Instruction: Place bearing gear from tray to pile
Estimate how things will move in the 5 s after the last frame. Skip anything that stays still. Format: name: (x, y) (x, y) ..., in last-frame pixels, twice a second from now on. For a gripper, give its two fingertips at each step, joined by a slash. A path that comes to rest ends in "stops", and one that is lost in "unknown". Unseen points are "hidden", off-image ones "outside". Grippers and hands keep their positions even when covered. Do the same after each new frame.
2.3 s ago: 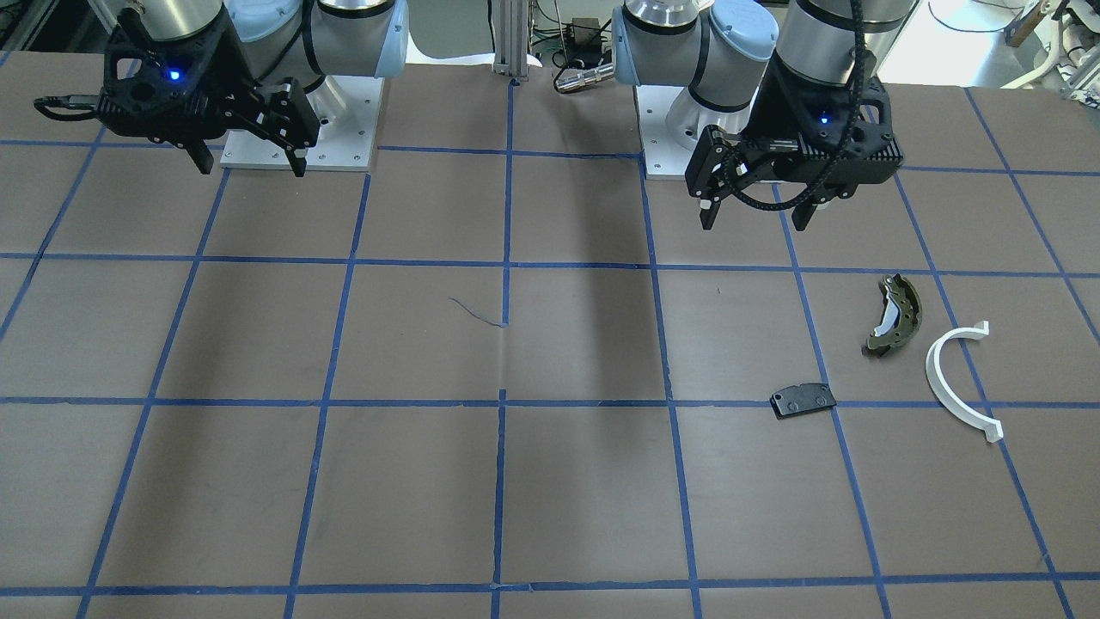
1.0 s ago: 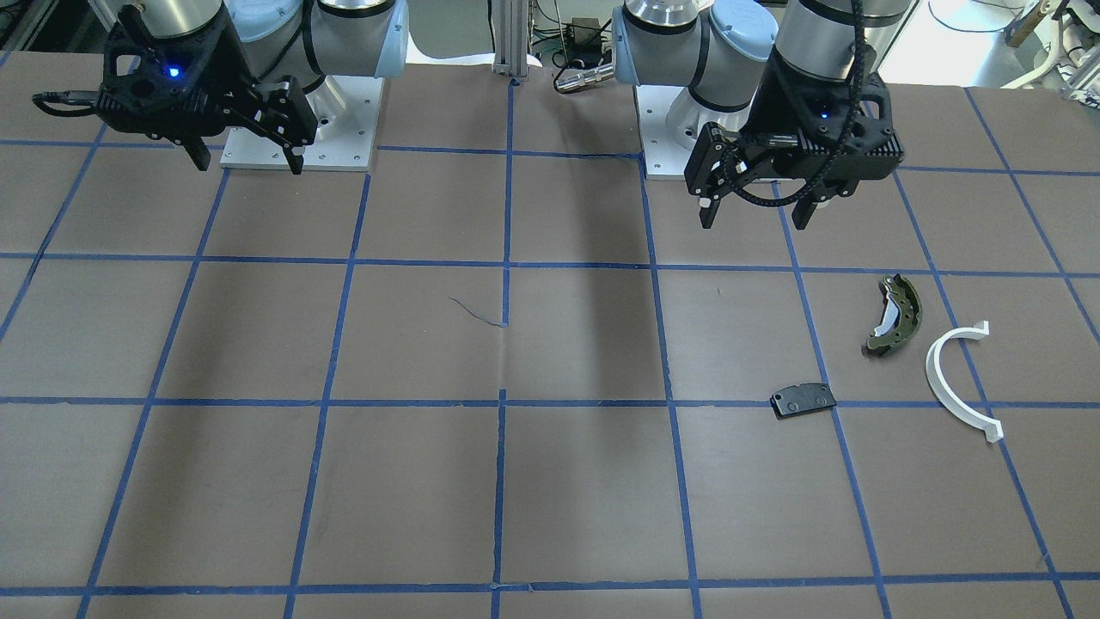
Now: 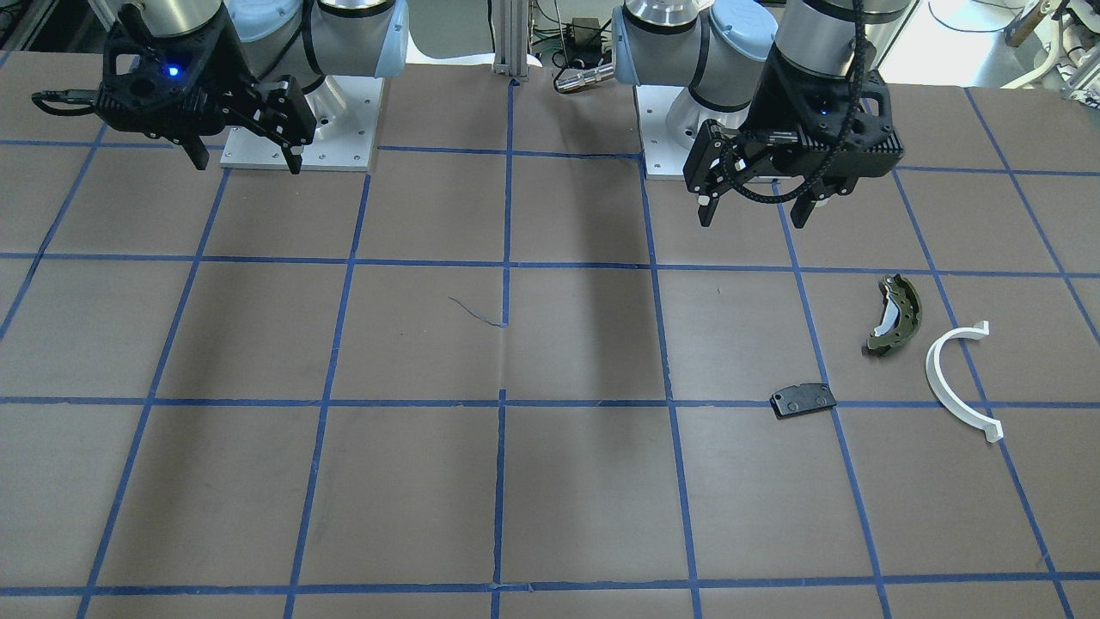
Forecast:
robot's right gripper: (290, 171)/(203, 168) (193, 190)/(100, 184) (37, 229)/outside outside outside outside outside outside outside outside outside

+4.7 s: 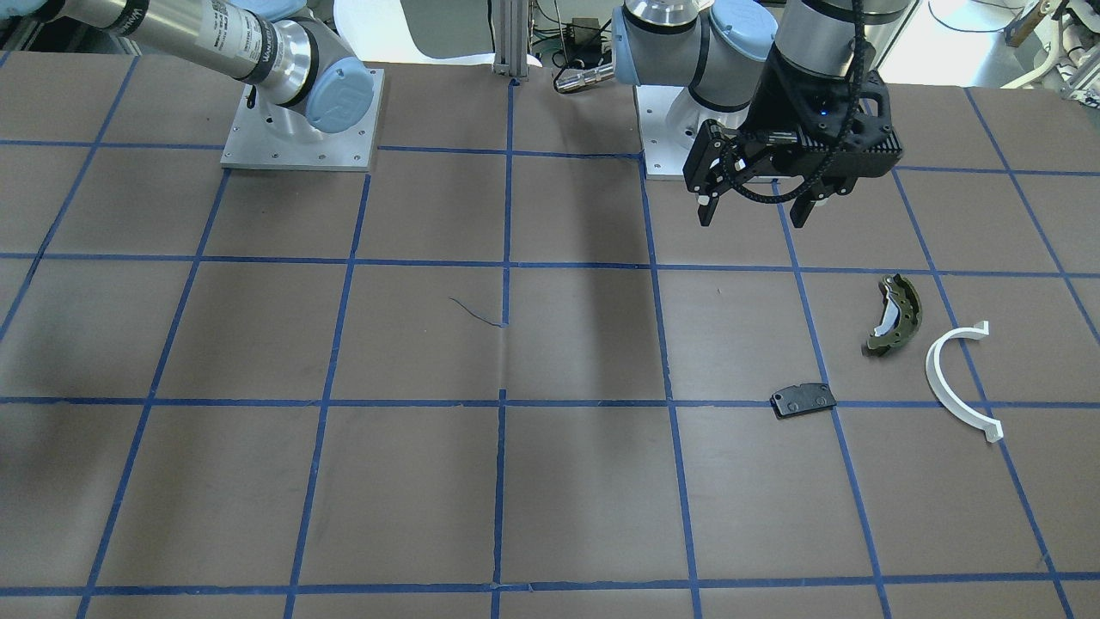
robot's left gripper: (791, 223)/(706, 221) (791, 223)/(706, 221) (791, 223)/(706, 221) (791, 223)/(706, 221) (790, 223)/(706, 221) (789, 223)/(705, 221) (789, 223)/(705, 221) (789, 223)/(705, 221) (789, 227)/(705, 225) (781, 247)/(699, 245) (743, 284)/(673, 283)
robot's right gripper: outside outside outside outside (139, 358)/(119, 356) (353, 371)/(336, 366) (493, 359)/(477, 355) (551, 348)/(537, 344) (560, 350)/(546, 347) (564, 358)/(522, 347) (457, 388)/(403, 373)

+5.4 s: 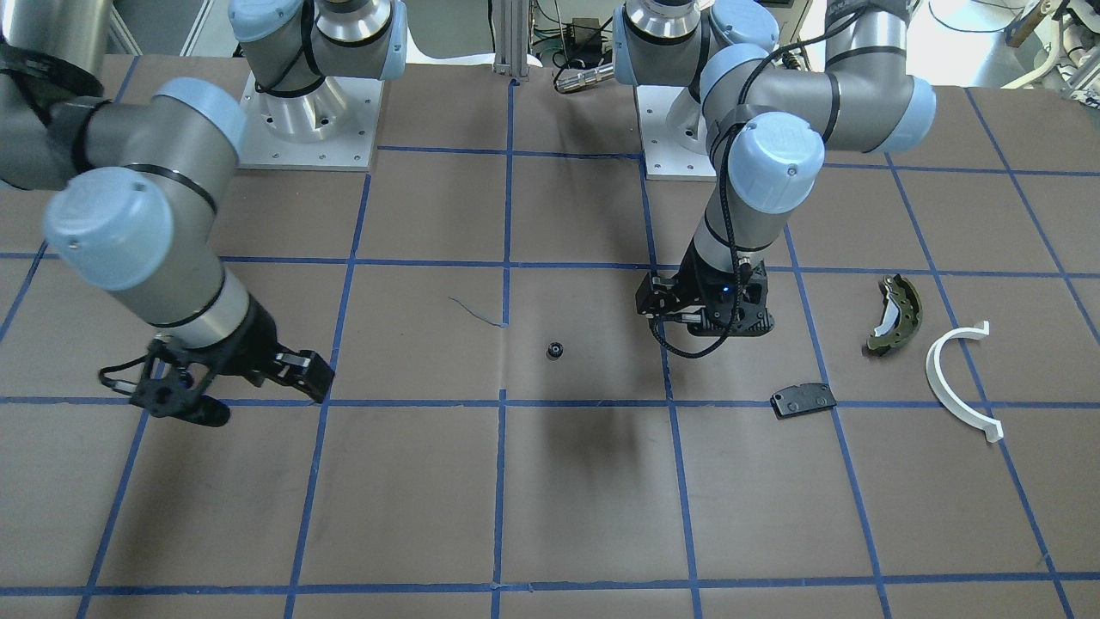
robot's left gripper: (716, 323)/(653, 323) (688, 342)/(631, 344) (618, 352)/(561, 356) (582, 358)/(527, 364) (578, 356)/(524, 360) (575, 352)/(529, 356) (560, 352)/(542, 353) (562, 354)/(543, 356) (651, 352)/(631, 354) (783, 341)/(763, 340) (860, 338)/(841, 336)
robot's right gripper: (322, 395)/(265, 380) (145, 384)/(84, 374) outside outside outside outside outside outside outside outside outside

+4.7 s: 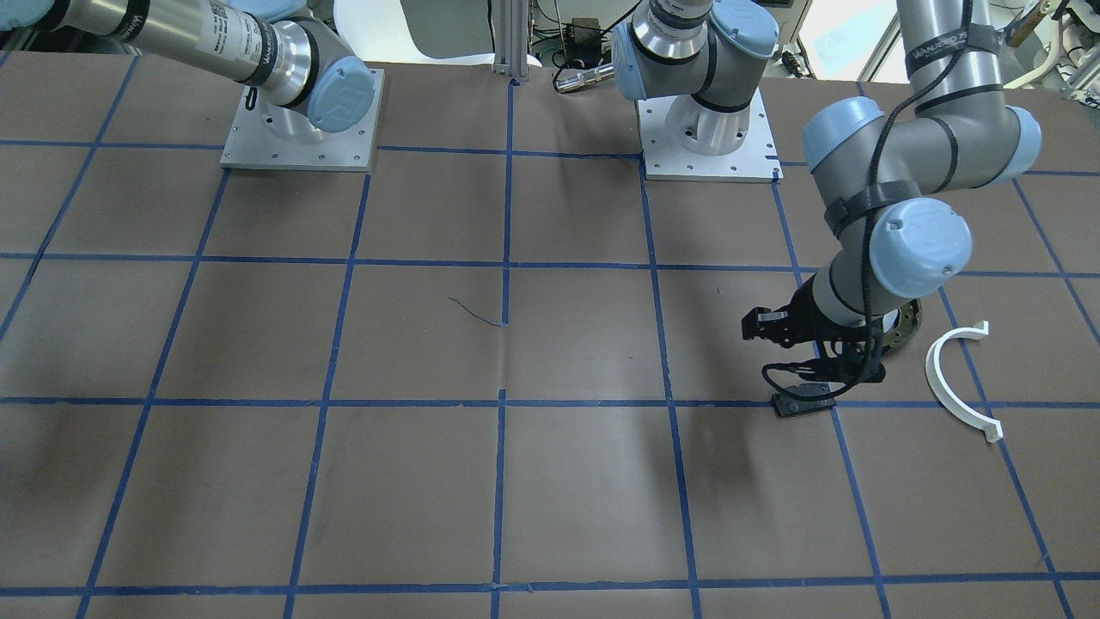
robot's left gripper: (823, 337)/(803, 335) (858, 338)/(840, 336) (860, 338)/(830, 335) (874, 319)/(811, 313) (817, 265)/(743, 263) (770, 230)/(688, 224) (764, 221)/(682, 215) (763, 221)/(682, 215) (764, 220)/(682, 214) (761, 224)/(680, 218) (724, 284)/(655, 279)
robot's right gripper: outside outside (49, 328)/(30, 325) (233, 326)/(213, 322) (388, 330)/(370, 327) (489, 323)/(473, 321) (541, 316)/(526, 315) (570, 326)/(556, 325) (574, 333)/(549, 333) (527, 313)/(463, 316) (382, 275)/(309, 276)

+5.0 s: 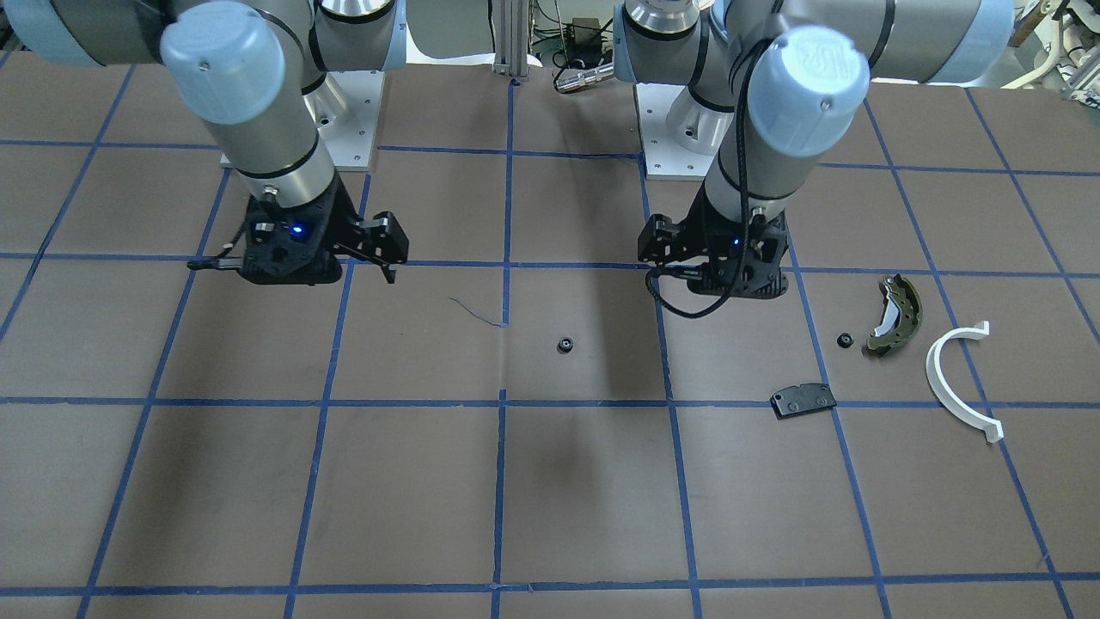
robot's left gripper: (728, 276)/(658, 271) (680, 331)/(619, 330) (623, 342)/(564, 345) (599, 340)/(542, 342) (595, 339)/(540, 340) (592, 341)/(542, 343) (576, 346)/(555, 347) (576, 349)/(558, 350) (640, 352)/(621, 352) (770, 339)/(750, 337) (838, 334)/(819, 333)
robot's right gripper: (394, 277)/(322, 279) (313, 246)/(234, 242) (294, 217)/(212, 213) (296, 205)/(214, 201) (293, 196)/(210, 191) (294, 193)/(211, 188) (308, 191)/(226, 187) stops

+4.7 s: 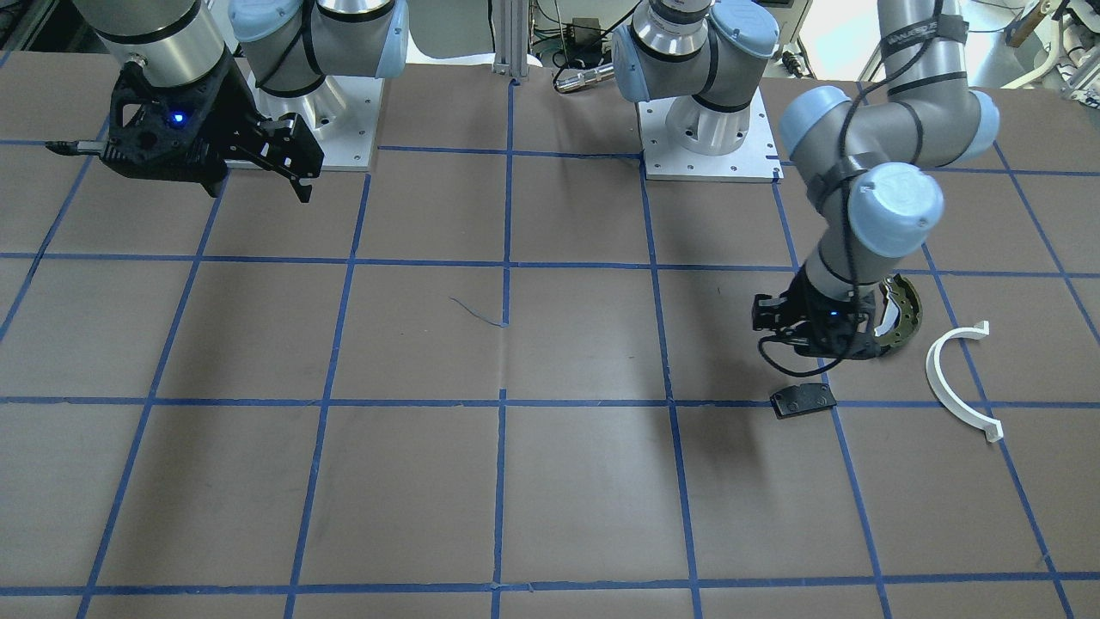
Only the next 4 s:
robot's left gripper: (811, 336)/(791, 335) (838, 338)/(819, 337) (836, 339)/(816, 338) (858, 338)/(807, 335) (836, 324)/(770, 324) (765, 259)/(685, 263) (756, 239)/(669, 239) (761, 229)/(675, 226) (763, 225)/(677, 222)

